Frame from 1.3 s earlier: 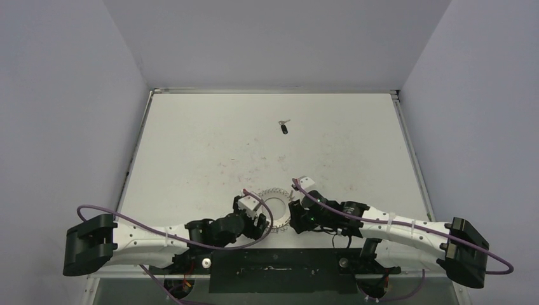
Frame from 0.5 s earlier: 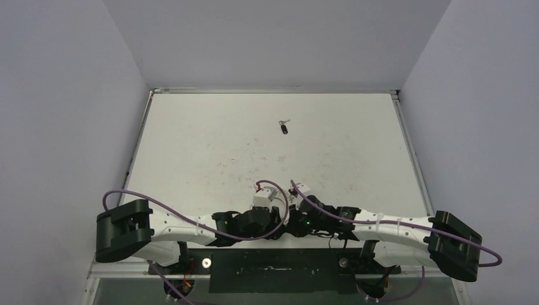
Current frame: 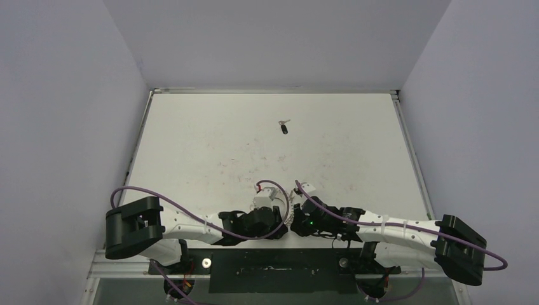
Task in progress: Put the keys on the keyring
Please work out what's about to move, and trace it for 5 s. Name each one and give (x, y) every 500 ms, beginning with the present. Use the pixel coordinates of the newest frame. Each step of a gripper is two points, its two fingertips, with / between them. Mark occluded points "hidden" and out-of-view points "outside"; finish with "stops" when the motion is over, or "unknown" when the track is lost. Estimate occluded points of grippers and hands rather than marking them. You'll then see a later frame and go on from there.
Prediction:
large metal keyring disc with wire loops: (275, 208) (271, 206) (268, 204) (265, 202) (265, 202) (265, 202) (265, 202) (265, 202) (264, 201) (267, 201) (268, 205)
robot's left gripper: (281, 228)/(287, 229) (277, 228)/(284, 228) (265, 223)/(275, 221) (241, 221)/(250, 219) (253, 222)/(259, 221) (258, 221)/(261, 220) (256, 221)/(259, 220) (253, 221)/(256, 219) (255, 220)/(257, 219) (258, 218)/(259, 218) (261, 214)/(263, 214)
robot's right gripper: (291, 228)/(293, 227) (292, 228)/(294, 228) (291, 228)/(292, 227) (290, 230)/(292, 228) (290, 230)/(292, 229) (290, 230)/(293, 229) (290, 231)/(293, 229) (288, 230)/(291, 229) (287, 230)/(290, 229) (287, 229)/(291, 227) (279, 216)/(284, 208)

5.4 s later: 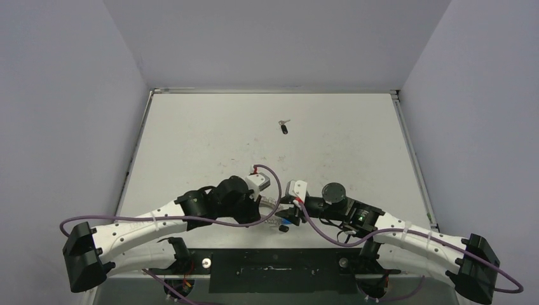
blue-headed key: (286, 223) (273, 231) (260, 237) (262, 237) (264, 237) (267, 236) (269, 233) (268, 234) (266, 237) (260, 239) (254, 239)
robot's left gripper: (259, 216)/(260, 217) (258, 197)/(259, 198) (257, 203)/(258, 204) (259, 204)/(259, 205) (260, 204)/(260, 206) (257, 208)/(258, 210) (255, 210)/(255, 212) (254, 212)/(254, 213) (254, 212)/(254, 214) (252, 211)/(253, 213) (248, 203)/(250, 211)
robot's right gripper: (275, 212)/(277, 201) (269, 211)/(270, 194) (263, 208)/(264, 192) (260, 208)/(260, 198) (259, 206)/(259, 204) (258, 208)/(258, 205) (258, 211)/(257, 206) (261, 218)/(260, 205) (253, 219)/(252, 212) (251, 215)/(251, 212) (254, 210)/(255, 207)

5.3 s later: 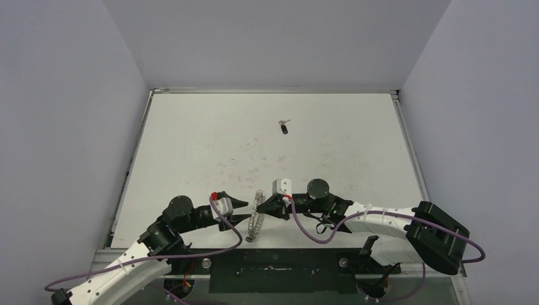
large metal keyring disc with wire loops: (256, 215) (257, 216) (273, 204) (294, 187) (302, 200) (305, 201) (307, 198) (307, 198) (306, 201) (294, 210) (283, 219)
blue-headed key: (249, 239) (252, 241) (266, 229) (285, 211) (288, 223) (292, 226) (297, 223) (297, 222) (294, 225) (286, 236) (278, 247)
black-headed key: (284, 127) (284, 127) (284, 127) (284, 127) hidden (284, 127) hidden hidden (254, 192) (260, 200) (266, 208)
robot's left gripper: (249, 204)/(251, 213) (257, 205)/(258, 208) (253, 196)/(258, 210) (251, 167)/(266, 184) (265, 135)/(281, 142) (273, 119)/(288, 124) (277, 123)/(282, 125) (264, 152)/(265, 152) (252, 181)/(254, 181) (256, 188)/(257, 189) (268, 202)/(268, 204)
robot's right gripper: (256, 209)/(257, 207) (257, 211)/(257, 209) (264, 202)/(264, 199) (295, 181)/(296, 179) (307, 191)/(308, 189) (308, 195)/(309, 193) (309, 195)/(310, 193) (312, 197)/(313, 195) (308, 199)/(309, 197) (299, 200)/(300, 198) (287, 212)/(287, 209)

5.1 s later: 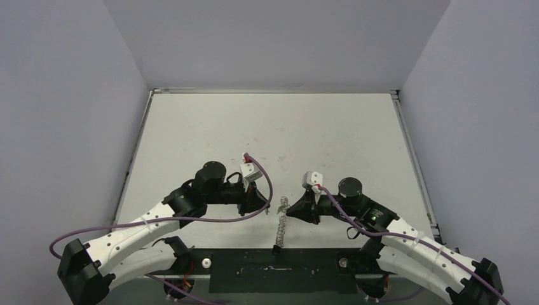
black-headed key: (267, 209) (275, 212) (278, 213) (277, 213) (276, 213) (275, 213) hidden hidden hidden hidden hidden
robot's left gripper: (270, 203)/(270, 205) (278, 210)/(278, 211) (281, 210)/(282, 212) (281, 207)/(281, 208) (278, 208)/(278, 209) (276, 209)/(277, 211) (270, 207)/(272, 220) (274, 205)/(275, 216) (280, 210)/(280, 214) (278, 212)/(278, 214) (276, 209)/(276, 211)

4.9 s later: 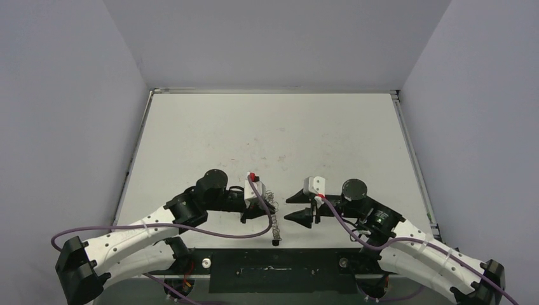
blue-headed key: (275, 243) (284, 244) (290, 245) (286, 244) (281, 244) (285, 245) (285, 241) (286, 241) (286, 240) (280, 245) (273, 244)
robot's left gripper: (275, 210)/(275, 211) (275, 213)/(275, 215) (275, 214)/(275, 215) (275, 214)/(275, 216) (275, 214)/(275, 215) (274, 211)/(274, 215) (265, 204)/(267, 216) (269, 207)/(270, 210) stops
robot's right gripper: (284, 216)/(285, 202) (277, 214)/(277, 208) (274, 216)/(274, 209) (274, 217)/(274, 210) (274, 216)/(274, 211) (275, 215)/(275, 213) (276, 213)/(276, 210) (274, 210)/(274, 207) (274, 210)/(274, 207) (274, 210)/(274, 208) (274, 217)/(275, 203)

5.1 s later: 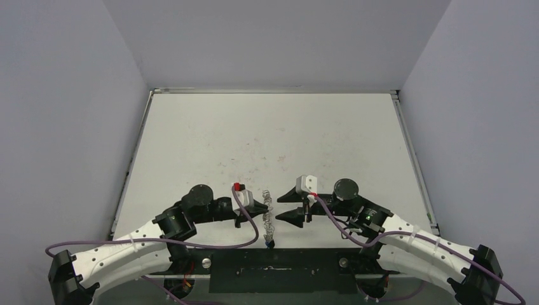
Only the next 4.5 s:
robot's left gripper: (268, 207)/(268, 209) (265, 209)/(265, 211) (265, 213)/(265, 215) (265, 212)/(265, 214) (259, 204)/(260, 214) (259, 207)/(262, 220) (265, 212)/(265, 215) (263, 207)/(265, 219) (264, 204)/(266, 210) (265, 208)/(266, 209)
robot's right gripper: (275, 216)/(277, 200) (271, 213)/(271, 205) (268, 215)/(267, 205) stops

